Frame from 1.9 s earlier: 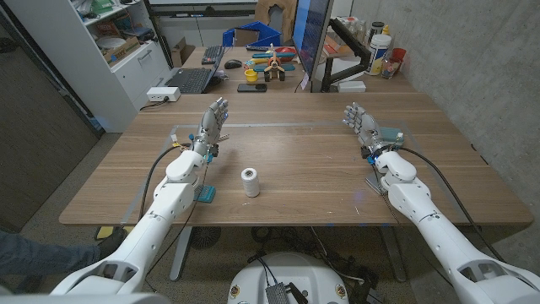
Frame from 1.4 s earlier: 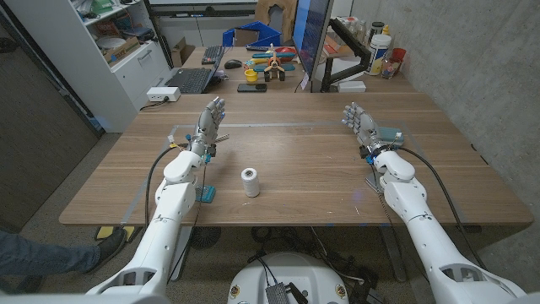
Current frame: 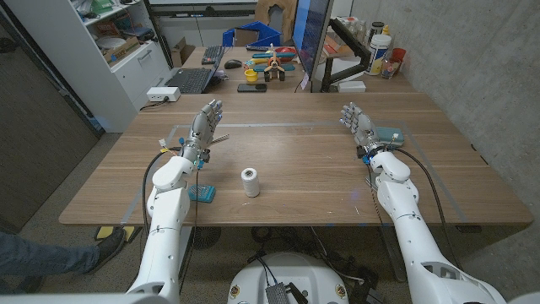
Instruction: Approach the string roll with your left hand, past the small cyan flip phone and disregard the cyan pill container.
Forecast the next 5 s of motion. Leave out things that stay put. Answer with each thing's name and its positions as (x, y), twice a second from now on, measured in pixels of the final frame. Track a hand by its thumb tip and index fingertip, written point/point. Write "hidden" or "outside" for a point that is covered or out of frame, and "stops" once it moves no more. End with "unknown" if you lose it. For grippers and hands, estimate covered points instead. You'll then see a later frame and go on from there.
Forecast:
left robot hand: (220, 102)/(215, 100) (221, 102)/(216, 100) (223, 101)/(217, 100) (224, 101)/(220, 100) (225, 101)/(223, 100) (226, 103)/(226, 101) (229, 106)/(229, 103) (232, 109)/(233, 105) (230, 112)/(232, 107) (229, 115)/(231, 110) (228, 119)/(230, 113)

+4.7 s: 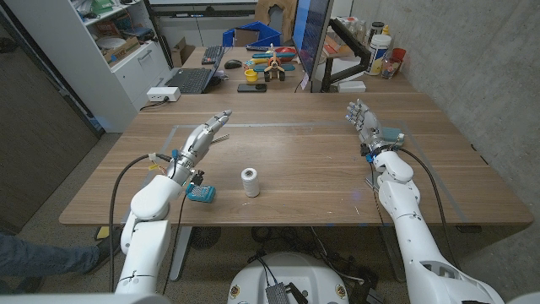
left robot hand: (228, 117)/(230, 111) (228, 121)/(230, 114) (231, 123)/(233, 116) (234, 126)/(235, 117) (238, 128)/(238, 118) (242, 131)/(241, 119) (246, 133)/(244, 120) (250, 136)/(247, 120) (255, 138)/(250, 120) (258, 141)/(253, 121) (260, 144)/(255, 124)
right robot hand: (350, 103)/(359, 100) (351, 102)/(359, 99) (353, 102)/(361, 98) (355, 101)/(364, 97) (356, 101)/(365, 98) (357, 102)/(366, 98) (358, 102)/(367, 99) stops

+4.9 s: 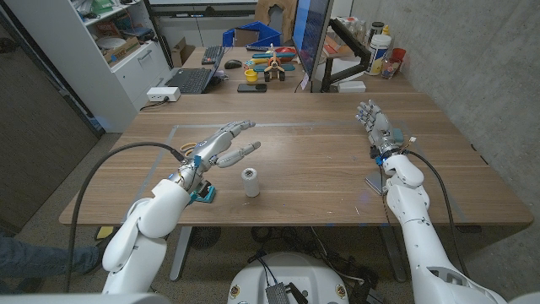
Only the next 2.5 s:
left robot hand: (260, 144)/(255, 123) (261, 147)/(257, 127) (262, 151)/(259, 130) (264, 154)/(261, 134) (265, 158)/(262, 138) (266, 162)/(263, 143)

